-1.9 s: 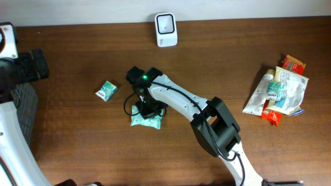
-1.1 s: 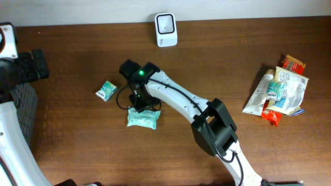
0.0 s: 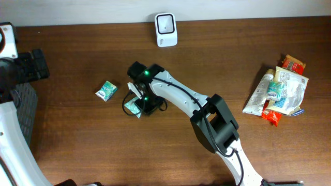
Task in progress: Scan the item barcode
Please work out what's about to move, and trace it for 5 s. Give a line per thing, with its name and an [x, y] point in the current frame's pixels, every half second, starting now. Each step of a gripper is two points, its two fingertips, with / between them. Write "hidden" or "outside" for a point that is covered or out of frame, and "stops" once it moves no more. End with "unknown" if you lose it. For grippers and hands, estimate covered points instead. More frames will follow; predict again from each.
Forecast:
teal wipes pouch: [141, 106] [139, 104] [138, 102] [143, 96] [155, 81] [168, 67] [203, 43] [207, 28] [183, 3] hidden hidden
robot's right gripper: [144, 114]/[149, 110] [144, 91]/[156, 88] [142, 101]/[147, 101] [144, 98]/[151, 98] [132, 103]/[142, 99] [148, 92]/[148, 92] [222, 32]/[223, 32] [221, 20]/[221, 20] outside [169, 3]/[169, 3] [166, 7]/[166, 6]

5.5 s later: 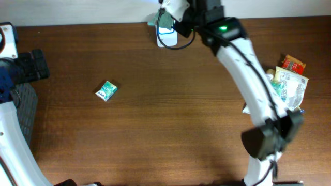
teal wipes pouch: [164, 20] [219, 50] [273, 81] [296, 95] stops
small teal tissue pack: [107, 91] [107, 91] [107, 91] [107, 91] [107, 91] [106, 91] [106, 91] [106, 91] [107, 92] [110, 94] [119, 97]
robot's right gripper: [170, 12]/[170, 12] [249, 59]/[250, 59] [296, 84]/[309, 96] [237, 48]/[258, 52] [110, 83]/[125, 76] [109, 90]/[118, 84] [106, 85]/[112, 80] [123, 95]/[123, 95] [94, 74]/[107, 61] [114, 96]/[125, 83] [146, 73]/[149, 71]

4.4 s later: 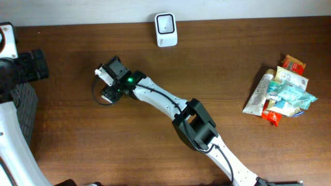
small teal tissue pack: [109, 94] [117, 96] [126, 99] [141, 99] [146, 95] [152, 97] [165, 94] [168, 92] [168, 92] [168, 92] [172, 84]
robot's right gripper: [106, 95]/[116, 82] [145, 81]/[159, 69] [126, 106]/[126, 105] [130, 88]/[130, 88] [141, 75]/[147, 72] [132, 101]/[142, 96] [160, 91]/[170, 84] [199, 69]/[216, 58] [169, 95]/[182, 96] [166, 95]/[176, 97] [166, 99]/[167, 99]

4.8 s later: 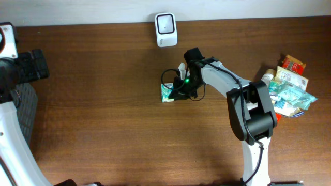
small teal tissue pack: [168, 92] [179, 72] [184, 51] [169, 29] [174, 49] hidden hidden hidden hidden [245, 58] [246, 77]
robot's right gripper: [170, 98]/[170, 98] [169, 79]/[169, 79] [192, 67]/[192, 67] [171, 39]/[171, 39] [179, 51]/[179, 51] [173, 10]/[173, 10] [171, 19]/[171, 19] [173, 24]/[173, 24] [178, 39]/[179, 39] [254, 82]/[254, 82] [239, 69]/[262, 74]

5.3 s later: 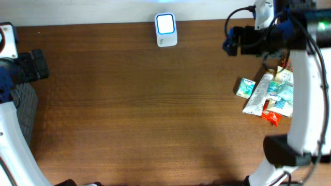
robot's left gripper: [2, 67]/[41, 60] [2, 67]/[41, 59] [2, 67]/[41, 59] [2, 67]/[41, 60] [2, 67]/[41, 59] [2, 67]/[41, 59] [37, 74]/[77, 72] [74, 118]/[104, 118] stops
robot's right gripper: [220, 47]/[250, 47] [203, 65]/[234, 56] [248, 52]/[285, 49] [240, 102]/[270, 100] [233, 112]/[260, 110] stops

